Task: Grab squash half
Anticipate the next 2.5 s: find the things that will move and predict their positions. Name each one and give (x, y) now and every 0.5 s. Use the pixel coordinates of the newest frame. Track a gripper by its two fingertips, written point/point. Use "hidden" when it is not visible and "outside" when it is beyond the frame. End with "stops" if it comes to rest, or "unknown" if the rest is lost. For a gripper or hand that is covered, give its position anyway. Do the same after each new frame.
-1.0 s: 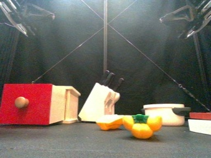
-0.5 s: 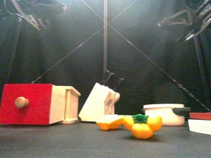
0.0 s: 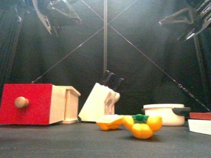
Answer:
robot's left gripper: (77, 23)/(77, 23) (88, 46)/(88, 46) (97, 73)/(97, 72) (95, 92)/(111, 85) (95, 107)/(114, 104) (100, 115)/(120, 113)
robot's right gripper: (166, 19)/(166, 19) (170, 18)/(170, 18) (171, 23)/(171, 23) (175, 32)/(175, 32) stops

